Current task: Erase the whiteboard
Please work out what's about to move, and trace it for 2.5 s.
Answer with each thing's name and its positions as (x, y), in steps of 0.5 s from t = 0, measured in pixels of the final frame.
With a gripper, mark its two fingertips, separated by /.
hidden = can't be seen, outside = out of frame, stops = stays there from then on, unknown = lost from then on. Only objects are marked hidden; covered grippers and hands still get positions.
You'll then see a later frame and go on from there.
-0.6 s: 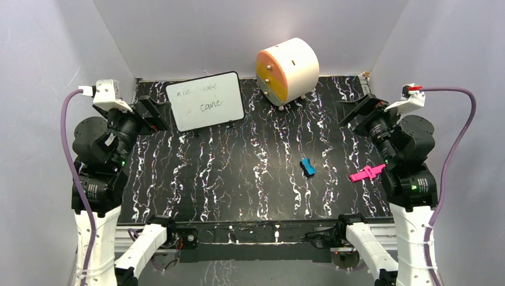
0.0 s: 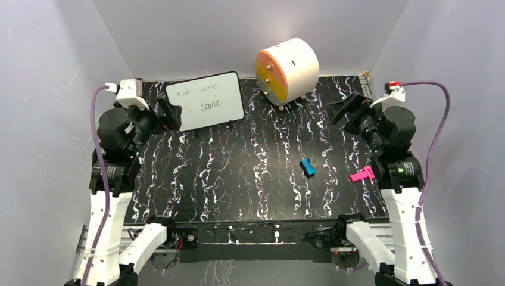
robot's left gripper: (154, 108)/(180, 106) (158, 94)/(180, 88) (154, 95)/(166, 87) (164, 99)/(171, 95) (169, 94)/(171, 94) (174, 100)/(175, 100)
robot's right gripper: (325, 105)/(345, 112) (313, 112)/(331, 116) (308, 117)/(326, 120) (307, 117)/(325, 120) (302, 119)/(319, 123) (301, 117)/(317, 121)

